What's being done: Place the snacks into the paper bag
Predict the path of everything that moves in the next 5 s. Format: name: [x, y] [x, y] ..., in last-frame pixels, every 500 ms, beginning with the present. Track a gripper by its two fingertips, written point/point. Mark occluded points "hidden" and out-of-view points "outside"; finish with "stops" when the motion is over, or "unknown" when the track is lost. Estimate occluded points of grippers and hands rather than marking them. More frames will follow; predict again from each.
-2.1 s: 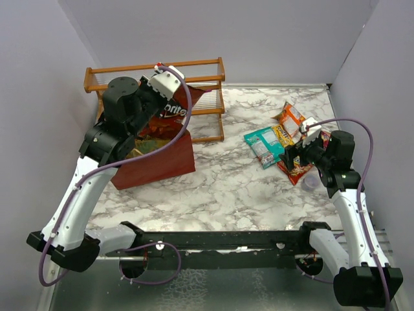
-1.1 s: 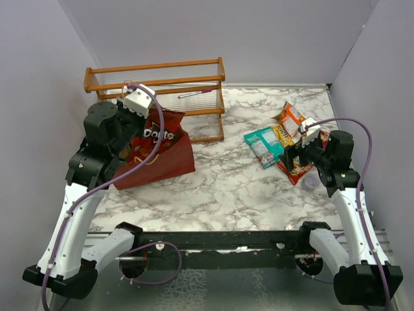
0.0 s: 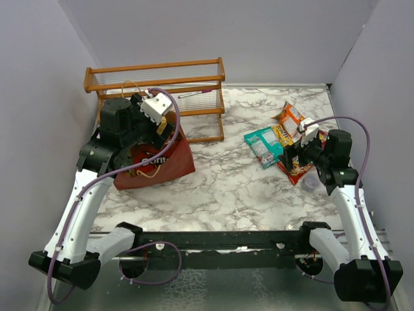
teal snack pouch: [265, 146] [265, 146] [265, 146] [265, 146] [265, 146] [266, 144] [268, 137] [263, 142] [261, 144] stops
robot's left gripper: [149, 113]/[169, 131] [152, 106]/[174, 125] [152, 113]/[174, 132] [153, 108]/[175, 127] [153, 107]/[175, 126] [155, 98]/[177, 118] [173, 99]/[190, 119] [211, 112]/[221, 133] [236, 121]/[244, 140] [245, 129]/[248, 145] [249, 140]/[249, 141]
robot's right gripper: [279, 155]/[298, 143] [279, 157]/[299, 147] [278, 152]/[294, 144] [273, 147]/[284, 143] [272, 149]/[277, 146] [273, 149]/[273, 149] [276, 138]/[277, 137] [273, 141]/[273, 140] [273, 145]/[273, 143] stops

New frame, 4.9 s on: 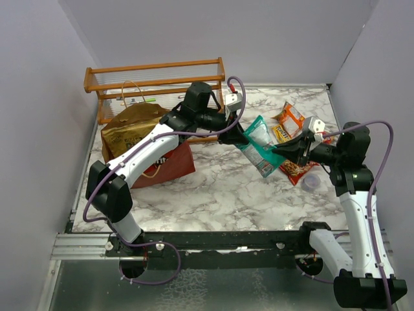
teal snack pouch: [261, 146] [254, 141] [231, 124] [196, 101] [159, 102] [143, 115] [145, 127] [145, 141] [144, 157] [144, 176] [144, 178]
robot's left gripper: [249, 139]/[249, 141] [244, 140]/[244, 141] [223, 125]/[223, 126] [178, 101]/[179, 101] [136, 108]/[136, 108] [124, 123]/[125, 123] [126, 134]/[127, 135] [132, 144]/[132, 145] [135, 148]/[135, 150] [136, 147]/[136, 156] [138, 132]/[142, 149]
robot's right gripper: [273, 148]/[273, 146] [271, 152]/[274, 143] [268, 159]/[278, 139] [268, 158]/[278, 139] [267, 159]/[278, 139] [268, 158]/[278, 139] [268, 158]/[279, 139] [268, 158]/[279, 139] [268, 158]/[279, 139] [268, 158]/[279, 139] [270, 153]/[284, 136]

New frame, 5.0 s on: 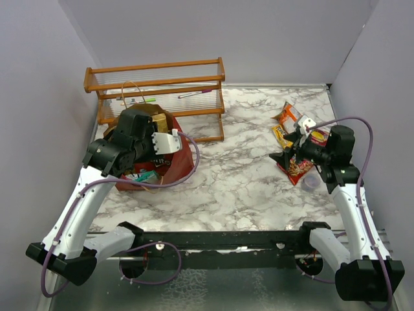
orange snack packet: [290, 121] [290, 121] [290, 121] [290, 121] [289, 122] [287, 118] [278, 104] [259, 120] [236, 148] [233, 160] [235, 165]
robot's left gripper: [138, 132]/[142, 149] [141, 108]/[155, 127] [142, 107]/[158, 125] [144, 108]/[160, 126] [144, 109]/[160, 127] [144, 107]/[161, 125] [154, 100]/[170, 120] [178, 103]/[188, 125] [197, 120]/[198, 142] [215, 138]/[210, 161] [223, 147]/[216, 167]
robot's right gripper: [270, 154]/[284, 137] [277, 145]/[295, 135] [281, 127]/[295, 121] [280, 122]/[291, 118] [284, 122]/[287, 121] [285, 120]/[286, 120] [281, 106]/[282, 105] [266, 118]/[267, 118] [244, 148]/[244, 147] [243, 163]/[243, 161] [244, 168]/[244, 167]

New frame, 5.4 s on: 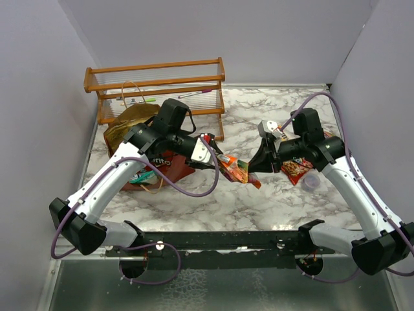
orange snack packet: [237, 170] [237, 172] [232, 174] [221, 160] [205, 138] [171, 118] [152, 124] [150, 133] [150, 135] [152, 128] [151, 134]
robot's left gripper: [224, 155]/[219, 169] [223, 162]/[222, 164] [218, 163]/[218, 164] [206, 151]/[206, 151] [186, 126]/[186, 126] [145, 113]/[145, 113] [128, 118]/[128, 119] [130, 125]/[130, 125] [134, 135]/[135, 136] [134, 121]/[135, 122] [137, 132]/[137, 132]
robot's right gripper: [245, 170]/[244, 168] [244, 170]/[244, 169] [249, 179]/[248, 161] [250, 173]/[256, 150] [251, 169]/[261, 149] [257, 161]/[271, 142] stops

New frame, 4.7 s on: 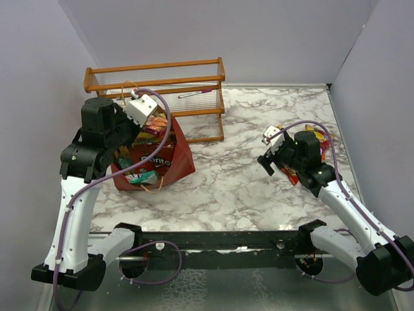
orange snack packet: [152, 125] [150, 141] [144, 154] [137, 158] stops
orange Fox's candy bag: [314, 143] [314, 143] [314, 143] [314, 143] [314, 143] [314, 143] [314, 143] [314, 142] [313, 142] [312, 140] [311, 134]
robot's left gripper: [136, 125]/[137, 125] [137, 139]/[138, 140] [130, 152]/[132, 154] [122, 134]/[133, 145] [124, 115]/[144, 130] [131, 107]/[155, 125] [138, 110]/[160, 129] [141, 110]/[163, 130] [142, 110]/[163, 130] [142, 110]/[163, 130] [146, 106]/[166, 126]
robot's right gripper: [259, 161]/[273, 143] [258, 162]/[272, 144] [258, 162]/[272, 144] [258, 162]/[272, 144] [266, 158]/[282, 143] [287, 145]/[305, 137] [312, 136]/[328, 134] [313, 144]/[329, 143] [314, 146]/[324, 145] [318, 144]/[319, 144] [320, 134]/[321, 134]

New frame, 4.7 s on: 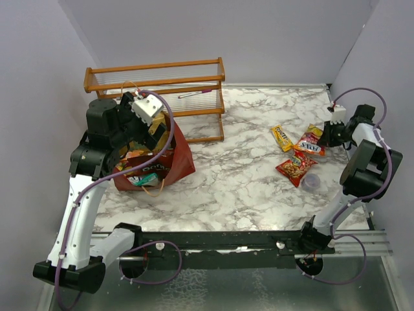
orange Fox's candy bag: [311, 141] [311, 129] [283, 135] [260, 141] [250, 147] [251, 151] [249, 154] [245, 152] [227, 133] [192, 112] [157, 108]
robot's left gripper: [143, 110]/[164, 129] [149, 107]/[169, 126] [162, 105]/[179, 124] [200, 114]/[210, 132] [223, 120]/[231, 133] [235, 131]/[239, 139] [235, 139]/[236, 142] [233, 140]/[233, 141] [216, 127]/[216, 128] [180, 108]/[181, 109] [140, 106]/[141, 107]
robot's right gripper: [318, 143]/[319, 143] [317, 131]/[318, 131] [288, 131]/[289, 129] [262, 140]/[262, 138] [255, 141]/[256, 139] [255, 144]/[255, 142] [254, 147]/[254, 145] [254, 153]/[256, 143] [258, 157]/[266, 133] [256, 160]/[265, 138] [256, 163]/[265, 142]

